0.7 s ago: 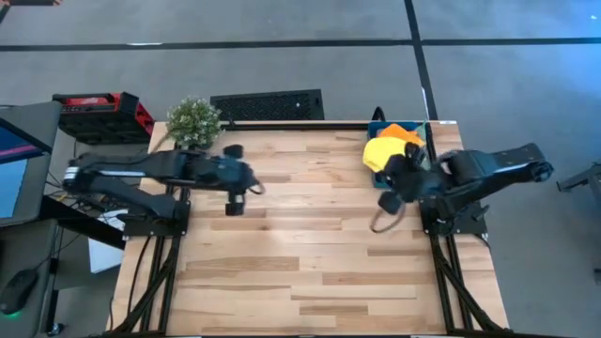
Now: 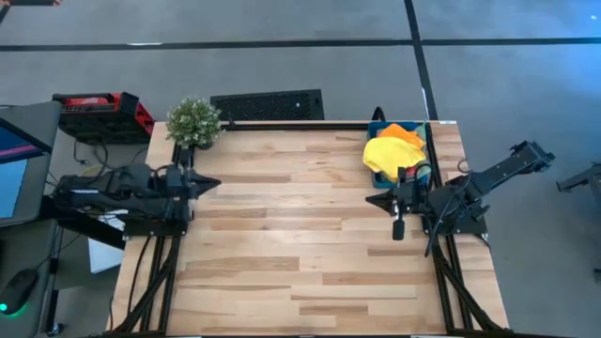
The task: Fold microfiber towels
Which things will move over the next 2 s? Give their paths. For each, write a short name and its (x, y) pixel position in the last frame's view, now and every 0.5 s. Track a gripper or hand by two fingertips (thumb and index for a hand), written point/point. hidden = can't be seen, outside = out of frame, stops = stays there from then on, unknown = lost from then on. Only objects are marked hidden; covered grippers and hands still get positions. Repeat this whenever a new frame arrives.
human hand: outside (0, 309)/(2, 298) (0, 295)/(9, 282) stops
robot's left gripper: (225, 182)/(225, 182) (221, 185)/(221, 185) (233, 196)/(233, 196) (235, 203)/(235, 203) (235, 203)/(235, 203)
robot's right gripper: (366, 200)/(366, 199) (362, 203)/(362, 202) (363, 212)/(362, 211) (363, 217)/(362, 216) (363, 218)/(363, 216)

